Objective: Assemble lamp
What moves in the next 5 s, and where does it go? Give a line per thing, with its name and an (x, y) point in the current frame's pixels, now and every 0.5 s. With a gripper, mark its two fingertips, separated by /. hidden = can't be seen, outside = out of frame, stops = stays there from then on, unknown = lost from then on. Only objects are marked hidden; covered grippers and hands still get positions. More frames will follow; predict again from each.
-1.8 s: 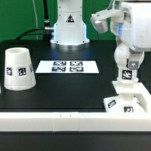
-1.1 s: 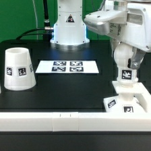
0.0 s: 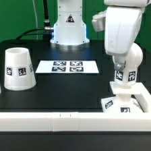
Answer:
white lamp bulb: (127, 64) (128, 64) (129, 64) (129, 65) (130, 65) stops
gripper: (121, 68)/(125, 59) (116, 67)/(129, 60) (114, 65)/(136, 61) (115, 64)/(143, 63) (118, 62)/(146, 64) (121, 61)/(147, 65) (119, 61)/outside (117, 63)/outside (117, 66)/(144, 59) (122, 67)/(137, 57) (130, 68)/(132, 57)

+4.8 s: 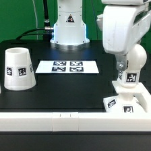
white lamp base: (126, 101) (126, 101) (126, 101) (126, 101) (125, 101) (124, 101) (123, 100) (123, 100) (124, 100) stops
gripper: (124, 68)/(132, 57) (136, 68)/(129, 57) (145, 67)/(128, 56) (145, 68)/(120, 57) (140, 67)/(121, 58) (134, 67)/(123, 57) (129, 68)/(129, 58) (122, 67)/(133, 58) (117, 65)/(139, 60) (116, 64)/(143, 61) (117, 61)/(145, 63)

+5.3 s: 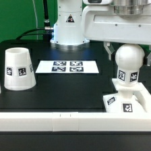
gripper: (117, 61)/(144, 64) (119, 60)/(141, 66) (116, 60)/(145, 65) (113, 63)/(147, 63) (114, 64)/(147, 59) (117, 66)/(142, 58) (121, 68)/(136, 57) (129, 71)/(129, 60) (136, 70)/(121, 60) (136, 72)/(118, 62) (133, 71)/(119, 63)

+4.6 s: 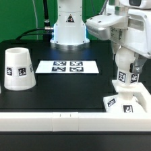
white lamp bulb: (130, 65) (128, 65) (126, 66) (126, 66) (127, 66) (129, 66) (127, 66) (126, 66) (124, 65) stops
white lamp base: (126, 101) (124, 100) (123, 100) (123, 101) (124, 101) (126, 101) (125, 101) (121, 101) stops
gripper: (134, 71)/(120, 63) (132, 71)/(119, 62) (122, 72)/(120, 62) (118, 71)/(125, 62) (113, 69)/(134, 63) (114, 67)/(141, 64) (113, 65)/(141, 65) (118, 63)/(142, 68) (116, 62)/(143, 67) (112, 60)/(144, 60) (112, 61)/(145, 61)

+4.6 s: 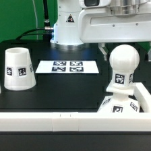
white lamp shade: (19, 70) (19, 70) (19, 70) (19, 70) (19, 70) (19, 70) (19, 70) (19, 70) (20, 70) (21, 70) (29, 66)
gripper: (112, 61)/(144, 60) (112, 61)/(145, 61) (88, 55)/(118, 53) (82, 55)/(111, 53) (48, 48)/(76, 45) (42, 48)/(69, 45) (28, 45)/(55, 42) (17, 49)/(43, 46) (19, 56)/(45, 54) (28, 56)/(37, 55) (34, 56)/(35, 56)

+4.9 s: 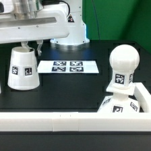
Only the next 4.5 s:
white lamp shade: (24, 69) (50, 52) (77, 35) (84, 31) (102, 20) (112, 29) (122, 43) (125, 56) (120, 66) (118, 69)
white lamp bulb: (124, 65) (124, 65) (124, 65) (124, 65) (124, 65) (124, 65) (124, 65) (123, 65) (120, 65) (119, 64)
white lamp base: (120, 101) (120, 101) (120, 101) (120, 101) (120, 101) (120, 101) (120, 101) (119, 101) (116, 100) (115, 99)
gripper: (32, 56)/(34, 56) (52, 53)/(53, 53) (91, 18)/(93, 18) (94, 16)/(96, 15) (115, 2)/(117, 1) outside (145, 25)/(147, 25) (142, 36)/(144, 36) (120, 40)/(145, 36) (117, 25)/(150, 22)

